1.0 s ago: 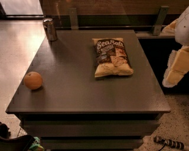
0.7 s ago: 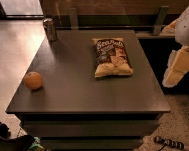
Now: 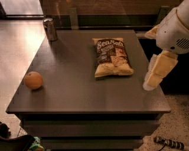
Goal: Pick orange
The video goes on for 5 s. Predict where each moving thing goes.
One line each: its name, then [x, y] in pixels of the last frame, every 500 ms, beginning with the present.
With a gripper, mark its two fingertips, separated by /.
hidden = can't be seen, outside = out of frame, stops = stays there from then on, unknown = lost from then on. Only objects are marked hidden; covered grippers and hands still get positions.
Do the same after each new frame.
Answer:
robot gripper: [147, 88]/[145, 35] [115, 94]/[115, 42] [88, 98]/[89, 43] [82, 94]/[85, 41] [66, 88]/[72, 40] [53, 90]/[62, 48] [45, 94]/[55, 55] [36, 97]/[46, 58] [28, 98]/[36, 64] [26, 91]/[30, 70] [24, 88]/[28, 72]

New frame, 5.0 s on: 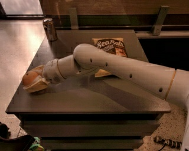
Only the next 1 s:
orange: [32, 80] [31, 75] [29, 62]
robot gripper: [24, 88]/[28, 72] [23, 85]/[27, 67] [21, 72]/[25, 53]

